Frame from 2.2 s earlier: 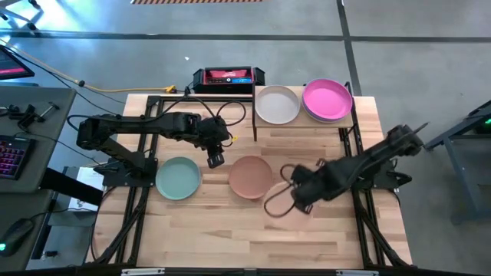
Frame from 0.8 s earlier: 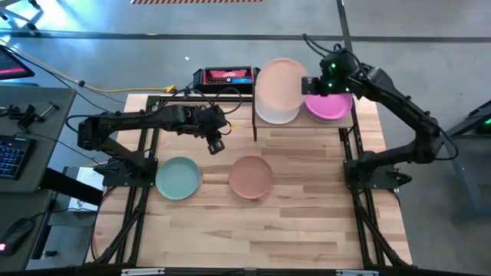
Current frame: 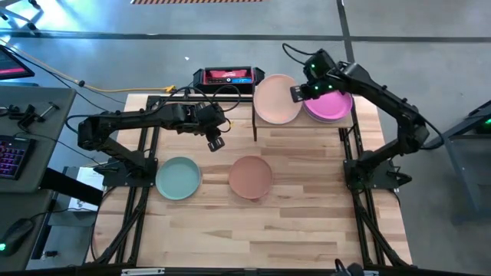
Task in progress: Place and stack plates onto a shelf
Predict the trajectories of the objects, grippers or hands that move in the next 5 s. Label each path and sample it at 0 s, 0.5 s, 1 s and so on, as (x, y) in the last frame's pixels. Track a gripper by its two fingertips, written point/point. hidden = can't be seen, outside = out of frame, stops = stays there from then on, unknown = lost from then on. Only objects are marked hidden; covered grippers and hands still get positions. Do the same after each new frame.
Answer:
robot's left gripper: (216, 125)/(219, 131) (216, 125)/(219, 131) (216, 125)/(219, 131) (216, 125)/(219, 131) (216, 125)/(219, 131) (216, 125)/(219, 131) (217, 131)/(217, 137) (221, 131)/(222, 137) (203, 145)/(206, 150) (191, 151)/(194, 157) (182, 156)/(182, 162)
robot's right gripper: (299, 95)/(299, 95) (300, 94)/(300, 94) (300, 94)/(300, 94) (300, 95)/(300, 95) (296, 90)/(300, 89) (285, 105)/(287, 103) (278, 129)/(280, 126) (276, 139)/(278, 136) stops

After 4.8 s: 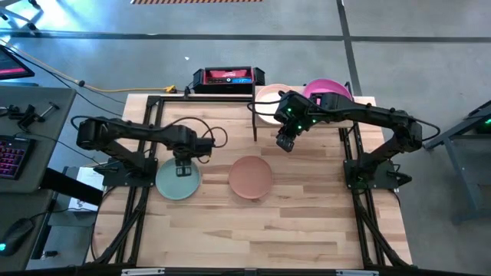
teal plate: (178, 178) (178, 178) (178, 178) (178, 178) (178, 178) (178, 178) (179, 179) (185, 179) (203, 170) (231, 137) (261, 94)
robot's left gripper: (183, 153)/(184, 159) (183, 157)/(182, 163) (184, 155)/(183, 161) (185, 152)/(184, 158) (188, 153)/(186, 159) (187, 155)/(186, 161) (186, 158)/(185, 160) (189, 158)/(189, 159) (198, 150)/(198, 150) (217, 125)/(217, 125) (241, 74)/(241, 74)
robot's right gripper: (277, 137)/(279, 134) (277, 137)/(279, 133) (277, 136)/(279, 132) (277, 136)/(279, 132) (276, 136)/(278, 132) (276, 136)/(278, 132) (276, 136)/(278, 132) (276, 135)/(278, 132) (281, 137)/(283, 133) (288, 128)/(290, 124) (292, 113)/(295, 110)

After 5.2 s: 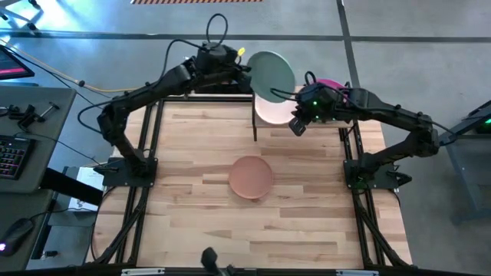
teal plate: (271, 77) (271, 85) (269, 93) (266, 100) (263, 107) (261, 111) (259, 113) (258, 115) (257, 117) (256, 120) (261, 120)
robot's left gripper: (249, 69)/(249, 69) (253, 79)/(253, 79) (249, 86)/(249, 86) (250, 91)/(250, 91) (244, 93)/(244, 93) (240, 100)/(240, 100) (240, 100)/(240, 100) (240, 100)/(240, 100) (237, 103)/(237, 103) (237, 104)/(238, 104) (239, 107)/(240, 109)
robot's right gripper: (292, 112)/(295, 108) (295, 101)/(299, 98) (290, 85)/(294, 83) (298, 79)/(301, 78) (286, 92)/(288, 91) (281, 93)/(283, 92) (276, 91)/(278, 90) (278, 98)/(283, 95) (273, 113)/(277, 109) (276, 114)/(277, 113) (278, 112)/(278, 112)

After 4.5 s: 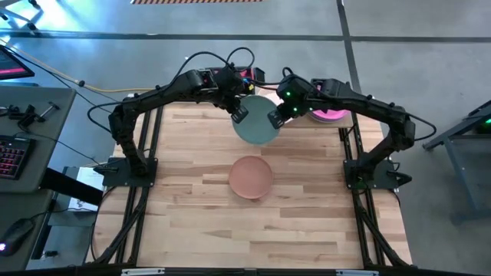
teal plate: (256, 120) (261, 120) (265, 121) (269, 119) (274, 107) (278, 96) (277, 100) (277, 104) stops
robot's left gripper: (237, 104)/(238, 104) (239, 107)/(240, 109) (243, 106)/(246, 110) (242, 105)/(246, 109) (241, 102)/(244, 106) (240, 101)/(244, 105) (240, 100)/(243, 104) (240, 100)/(243, 104) (240, 100)/(243, 104) (234, 117)/(237, 122) (221, 138)/(223, 144)
robot's right gripper: (276, 114)/(277, 113) (278, 112)/(278, 112) (281, 111)/(281, 111) (289, 106)/(289, 106) (301, 86)/(301, 86) (297, 87)/(297, 87) (294, 90)/(294, 90) (292, 92)/(295, 90) (293, 96)/(297, 95) (293, 117)/(296, 115) (288, 145)/(291, 142)

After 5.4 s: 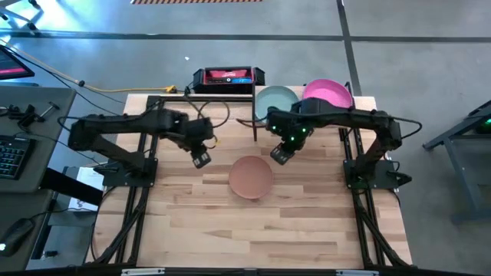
dusty rose plate: (251, 177) (251, 177) (251, 177) (251, 177) (250, 177) (250, 177) (249, 180) (250, 186) (252, 188) (258, 175) (266, 143)
robot's left gripper: (202, 146)/(205, 151) (192, 154)/(195, 159) (191, 156)/(194, 161) (190, 158)/(193, 163) (190, 158)/(193, 163) (190, 158)/(193, 163) (190, 158)/(193, 163) (190, 158)/(193, 162) (190, 158)/(193, 162) (190, 157)/(193, 162) (193, 152)/(196, 157)
robot's right gripper: (285, 155)/(288, 152) (277, 166)/(281, 163) (272, 171)/(275, 168) (267, 181)/(271, 178) (269, 182)/(273, 180) (267, 177)/(271, 176) (267, 178)/(271, 177) (269, 182)/(270, 182) (272, 180)/(272, 180) (273, 171)/(273, 171) (280, 144)/(280, 144)

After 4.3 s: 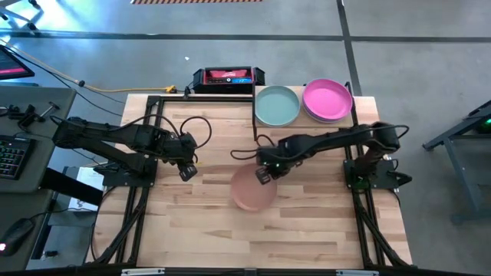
dusty rose plate: (254, 187) (263, 156) (272, 125) (281, 94) (279, 95) (277, 97) (276, 99) (276, 102) (277, 104) (275, 105) (272, 106)
robot's left gripper: (190, 158)/(193, 162) (191, 155)/(194, 160) (199, 147)/(202, 151) (199, 140)/(203, 143) stops
robot's right gripper: (272, 175)/(272, 175) (275, 159)/(275, 159) (290, 117)/(290, 117) (303, 94)/(303, 94) (295, 84)/(295, 84) (299, 95)/(299, 95) (297, 99)/(297, 99) (296, 100)/(296, 100) (297, 100)/(298, 100) (292, 98)/(295, 97) (292, 100)/(295, 100)

